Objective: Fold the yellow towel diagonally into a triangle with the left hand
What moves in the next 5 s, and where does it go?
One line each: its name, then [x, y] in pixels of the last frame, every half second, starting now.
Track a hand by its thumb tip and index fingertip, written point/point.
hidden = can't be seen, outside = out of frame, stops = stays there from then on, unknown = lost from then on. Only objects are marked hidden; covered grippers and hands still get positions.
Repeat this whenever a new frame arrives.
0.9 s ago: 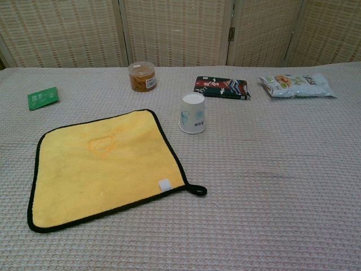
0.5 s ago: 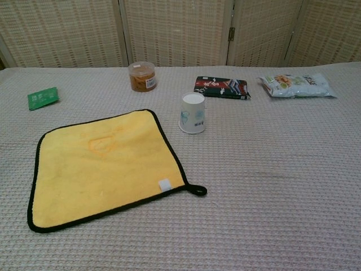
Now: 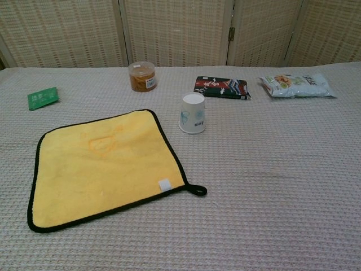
yellow towel with dark backing: [103, 167] [103, 167] [103, 167] [103, 167] [103, 165] [103, 163] [109, 155] [115, 148] [120, 143] [122, 141] [123, 140]
left robot hand: outside outside [5, 246]/[13, 225] [33, 235]/[39, 220] [41, 221]/[43, 211] [36, 204]/[37, 197] [71, 158]/[74, 153] [98, 123]/[101, 117] [116, 114]/[119, 108] [126, 111]/[129, 106] [131, 110]/[134, 105]

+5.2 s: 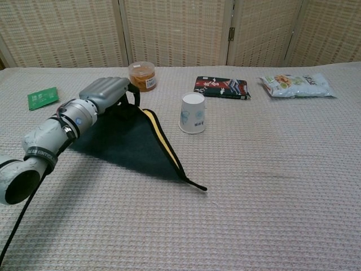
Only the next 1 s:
left robot hand: [134, 110]/[137, 106] [126, 102]/[134, 88] [108, 91]/[119, 55]

